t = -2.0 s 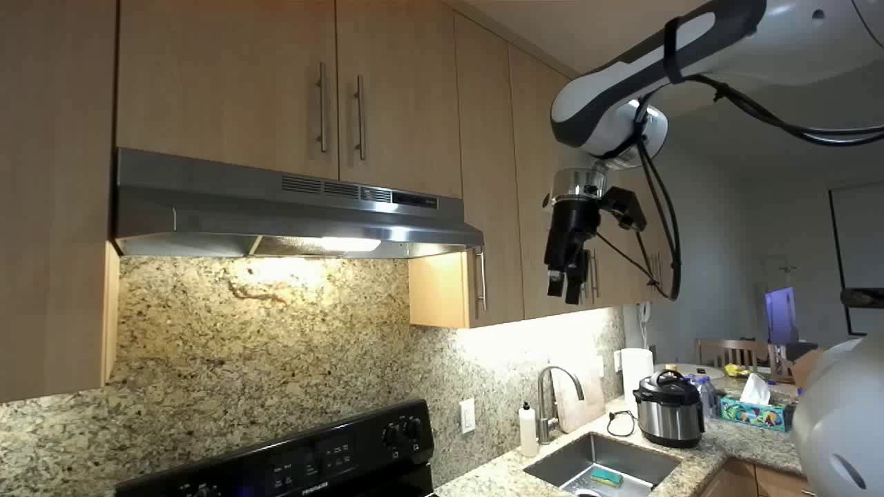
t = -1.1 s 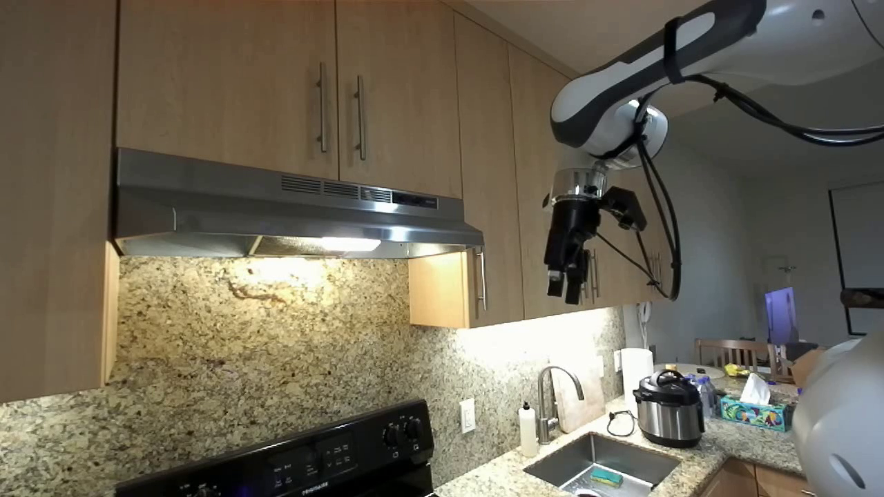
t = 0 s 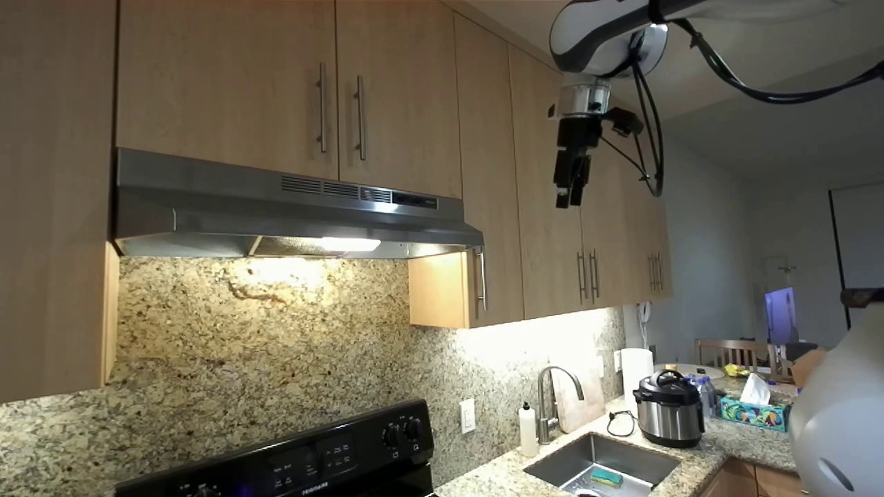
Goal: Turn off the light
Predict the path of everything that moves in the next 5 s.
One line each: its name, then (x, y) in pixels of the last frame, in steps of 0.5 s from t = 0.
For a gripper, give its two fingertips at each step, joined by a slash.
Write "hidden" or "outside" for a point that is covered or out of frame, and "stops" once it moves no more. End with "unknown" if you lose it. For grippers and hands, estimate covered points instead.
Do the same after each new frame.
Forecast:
gripper: (576, 206)/(563, 208) (517, 175)/(502, 180) (469, 165)/(450, 165) (466, 165)/(446, 165) (438, 189)/(413, 185) (424, 191)/(397, 182) (425, 197)/(401, 188) (421, 200)/(398, 191) stops

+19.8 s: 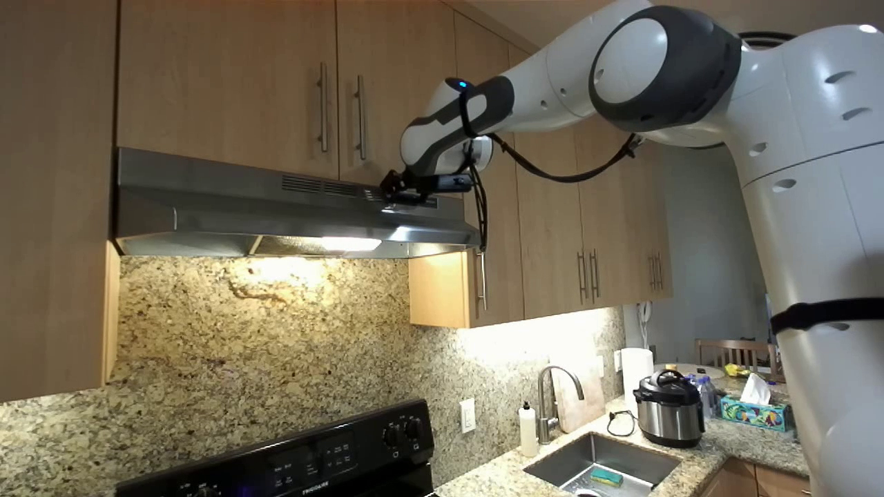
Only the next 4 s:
gripper: (420, 202)/(391, 203) (422, 204)/(393, 206) (422, 205)/(393, 206) (417, 197)/(388, 198) (395, 179)/(364, 174) (410, 179)/(378, 170) (450, 223)/(418, 212) (488, 285)/(456, 286) (475, 324)/(445, 320)

